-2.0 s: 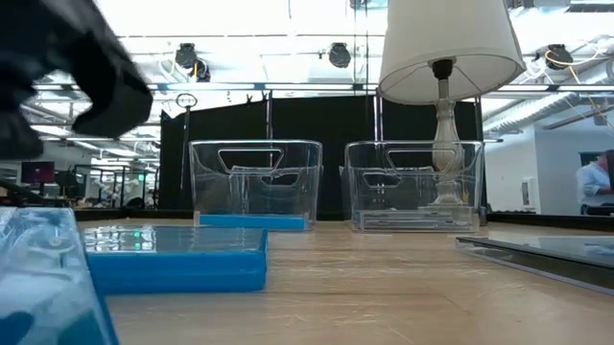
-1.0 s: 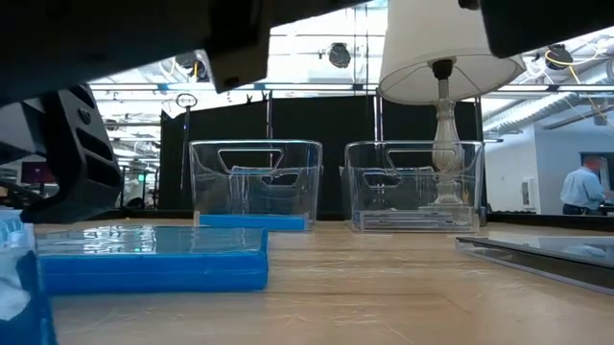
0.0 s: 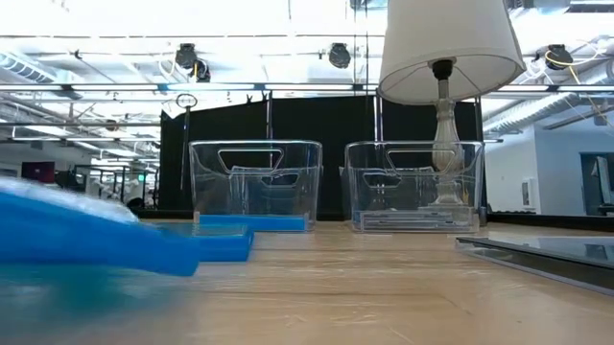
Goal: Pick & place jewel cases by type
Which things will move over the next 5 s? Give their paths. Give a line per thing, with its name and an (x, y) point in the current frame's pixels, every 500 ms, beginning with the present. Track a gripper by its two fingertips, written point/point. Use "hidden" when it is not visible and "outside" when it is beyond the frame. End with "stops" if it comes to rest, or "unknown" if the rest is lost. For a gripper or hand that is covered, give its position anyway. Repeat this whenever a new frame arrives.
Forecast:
right gripper: outside outside outside outside outside outside (490, 41)/(506, 39) (490, 42)/(559, 22) (489, 43)/(612, 5) (462, 47)/(609, 26) (449, 42)/(602, 31)

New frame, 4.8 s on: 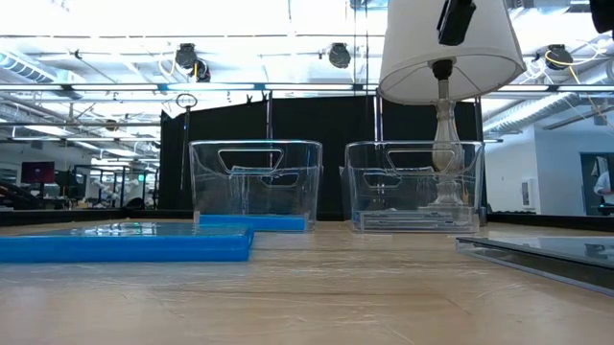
blue plastic disc case: hidden hidden (328, 5) (309, 25) (285, 51) (261, 77) (253, 135) (248, 182) (248, 184) (254, 208) (255, 214)
right gripper: (449, 43)/(602, 31) (449, 41)/(602, 31) (451, 50)/(604, 31) (404, 53)/(518, 39) (346, 55)/(411, 50) (288, 57)/(303, 61) (286, 103)/(298, 110) (283, 140)/(295, 150) (281, 137)/(297, 155) (291, 105)/(305, 128) (307, 65)/(313, 72)

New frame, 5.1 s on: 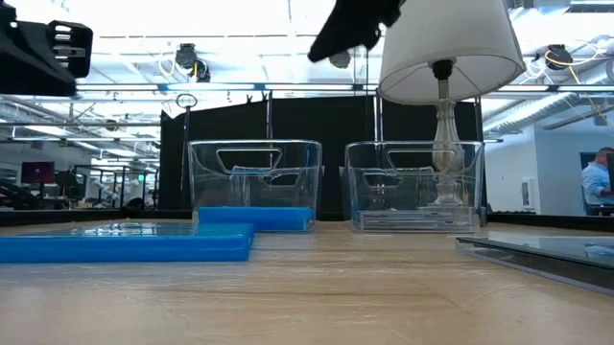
left gripper: outside outside outside outside outside outside outside outside (611, 308)/(612, 206) (608, 295)/(602, 194) (590, 257)/(561, 186)
right gripper: (310, 57)/(315, 60) (349, 48)/(353, 53) (395, 45)/(397, 52) (445, 47)/(448, 53) (493, 36)/(496, 43) (534, 54)/(534, 81) (588, 42)/(573, 147) outside outside outside outside

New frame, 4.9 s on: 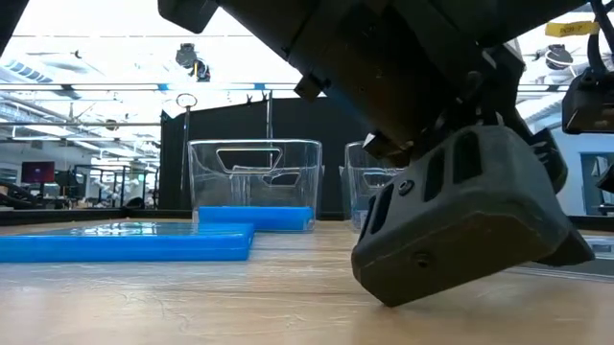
clear jewel case with black tray: (562, 257) (564, 255) (565, 253) (566, 252) (566, 248) (566, 246) (566, 245) (563, 246) (549, 247) (535, 249) (527, 249)
left gripper: (589, 257)/(560, 186) (593, 255)/(566, 185) (597, 254)/(571, 183) (602, 252)/(578, 182) (600, 245)/(579, 181) (591, 238)/(574, 180) (588, 236)/(571, 181) (576, 236)/(562, 183) (527, 244)/(520, 189) (478, 251)/(479, 194) (450, 254)/(455, 199)
right gripper: outside outside outside outside outside outside outside (603, 225)/(609, 227) (584, 218)/(593, 221) (566, 211)/(576, 214) (566, 214)/(578, 217)

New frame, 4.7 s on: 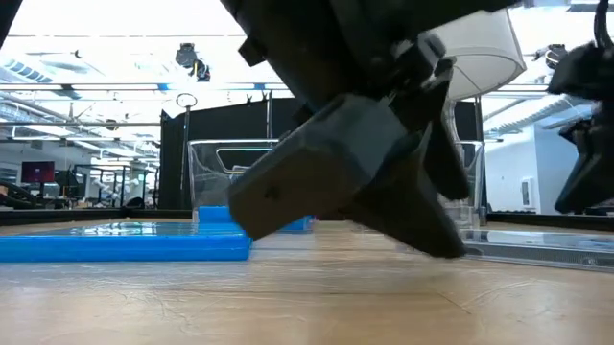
clear jewel case with black tray: (530, 249) (525, 250) (521, 250) (522, 249) (520, 216) (518, 208) (520, 187) (521, 165) (523, 144) (517, 153) (511, 160)
left gripper: (459, 254)/(462, 196) (443, 254)/(451, 200) (428, 255)/(439, 204) (423, 250)/(431, 199) (442, 214)/(447, 161) (442, 195)/(453, 145) (447, 174)/(459, 128) (452, 154)/(464, 112) (457, 134)/(470, 96) (459, 131)/(474, 95) (465, 120)/(478, 91)
right gripper: (558, 208)/(570, 212) (571, 218)/(583, 221) (583, 227)/(596, 230) (604, 234)/(612, 237) (606, 228)/(612, 233) (608, 222)/(612, 230) (594, 174)/(611, 196) (580, 125)/(609, 163) (566, 77)/(606, 129) (568, 94)/(567, 145) (581, 104)/(562, 149)

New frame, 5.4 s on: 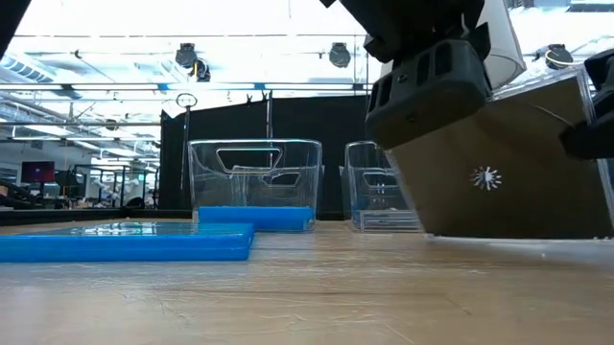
clear jewel case with black tray: (501, 165) (491, 140) (487, 157) (476, 159) (469, 161) (470, 161) (481, 159) (494, 158) (494, 158) (488, 148) (481, 135)
left gripper: (475, 103)/(485, 80) (499, 59)/(518, 48) (504, 73)/(524, 67) (507, 54)/(524, 45) outside outside outside (365, 98)/(370, 84) (409, 84)/(418, 75) (407, 73)/(416, 63) (393, 64)/(401, 50)
right gripper: (593, 105)/(563, 142) (604, 134)/(570, 169) (597, 158)/(565, 190) (586, 162)/(551, 191) (579, 163)/(544, 192) (579, 163)/(544, 192) (589, 165)/(555, 192) (601, 168)/(570, 192) (601, 168)/(570, 192) (596, 166)/(572, 192) (591, 163)/(575, 193)

